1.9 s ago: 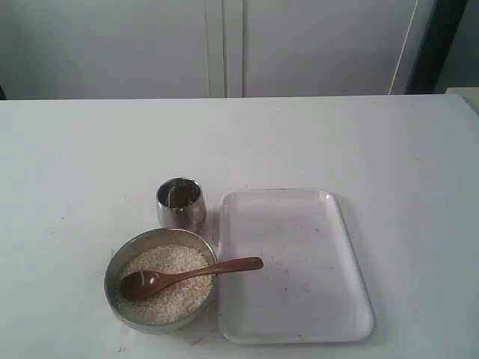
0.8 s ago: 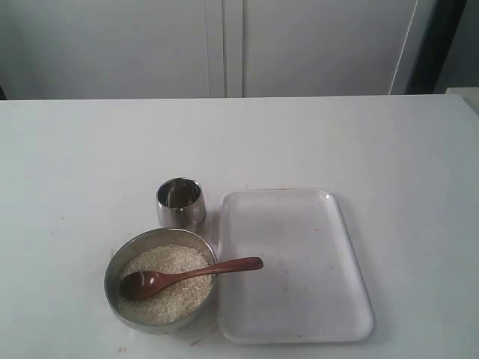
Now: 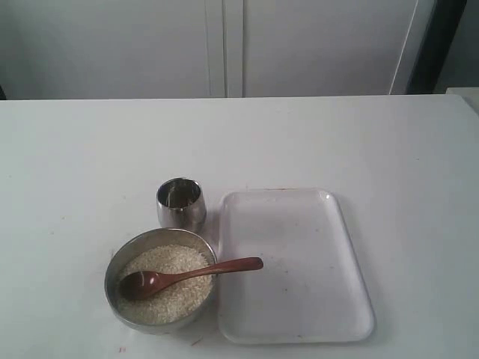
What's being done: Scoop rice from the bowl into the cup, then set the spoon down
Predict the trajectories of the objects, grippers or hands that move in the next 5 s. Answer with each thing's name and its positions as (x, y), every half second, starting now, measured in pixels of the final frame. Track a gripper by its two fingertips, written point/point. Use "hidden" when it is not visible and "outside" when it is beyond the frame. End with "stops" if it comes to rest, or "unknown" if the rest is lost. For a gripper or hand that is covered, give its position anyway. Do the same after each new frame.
robot's right gripper: outside outside outside (291, 109)/(291, 109) (264, 177)/(264, 177) (268, 187)/(270, 172) (270, 206)/(264, 173) (285, 215)/(280, 185) (277, 220)/(273, 190) (272, 216)/(271, 206) (279, 157)/(284, 144)

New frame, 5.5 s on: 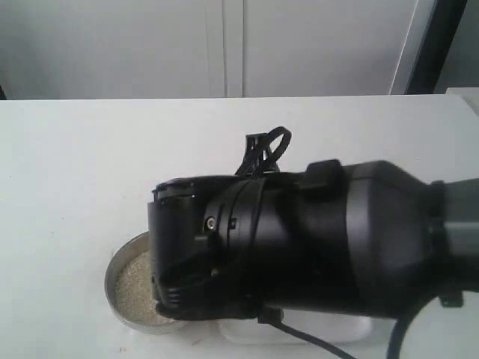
brown wooden spoon: hidden hidden hidden (208, 239) hidden (223, 253) (226, 243) (236, 217) (234, 189) (229, 182) (224, 174)
robot's right gripper: (320, 161)/(321, 148) (294, 171)/(293, 159) (289, 171)/(288, 159) (289, 173)/(288, 161) (294, 200)/(293, 188) (299, 202)/(300, 190) (288, 201)/(293, 191) (301, 184)/(308, 174) (307, 148)/(313, 137) (307, 140)/(311, 130) (302, 128)/(305, 117)

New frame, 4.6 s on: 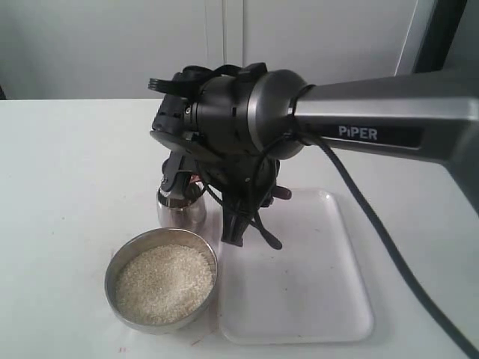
brown wooden spoon: (230, 181) (222, 173) hidden hidden hidden hidden (226, 154) (222, 149) (225, 157) (249, 108) (349, 158)
robot's right gripper: (308, 138)/(312, 127) (303, 125)/(306, 115) (305, 124)/(307, 113) (313, 99)/(313, 87) (316, 87)/(314, 76) (315, 70)/(313, 59) (309, 71)/(305, 60) (307, 60)/(304, 48) (310, 76)/(309, 64) (326, 70)/(338, 59) (400, 193)/(417, 193)

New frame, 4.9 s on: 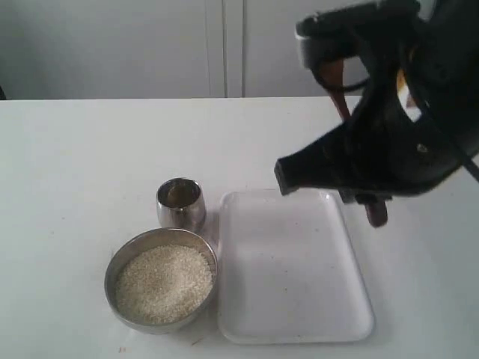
brown wooden spoon: (352, 137) (337, 242) (292, 239) (291, 252) (292, 244) (285, 234) (288, 246) (290, 256) stops
robot's right gripper: (394, 149)/(412, 147) (362, 214)/(378, 214) (317, 210)/(330, 209) (319, 219)/(331, 220) (319, 218)/(331, 220) (309, 204)/(320, 205) (314, 215)/(326, 216) (311, 214)/(333, 215) (314, 209)/(336, 210) (351, 184)/(362, 183) (378, 221)/(379, 221)

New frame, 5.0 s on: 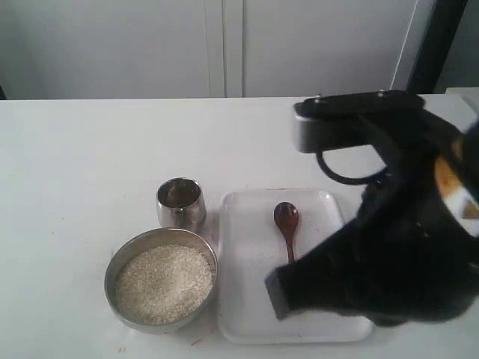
robot's right gripper: (378, 221)/(379, 221) (402, 325)/(403, 325) (385, 227)/(385, 227) (404, 62)/(404, 62) outside outside outside outside stops

